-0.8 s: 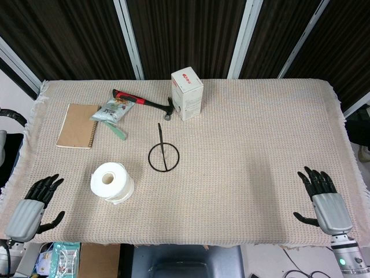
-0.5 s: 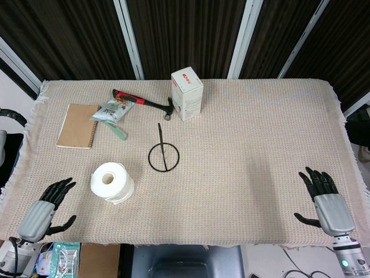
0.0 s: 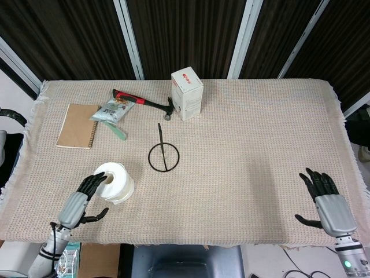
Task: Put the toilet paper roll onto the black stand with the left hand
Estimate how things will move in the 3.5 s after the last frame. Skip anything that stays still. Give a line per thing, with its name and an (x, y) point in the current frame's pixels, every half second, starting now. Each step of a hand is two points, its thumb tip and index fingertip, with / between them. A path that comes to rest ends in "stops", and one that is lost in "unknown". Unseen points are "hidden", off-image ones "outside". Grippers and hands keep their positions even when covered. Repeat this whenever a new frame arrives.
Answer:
white toilet paper roll: (113, 183) (114, 182) (113, 175) (131, 139) (150, 118) (161, 116) (161, 122) (162, 146)
left robot hand: (108, 209)/(106, 177) (111, 199)/(109, 170) (110, 188)/(106, 171) (127, 156)/(121, 137) (146, 137)/(141, 117) (158, 133)/(156, 114) (158, 138)/(157, 120) (158, 140)/(156, 105)

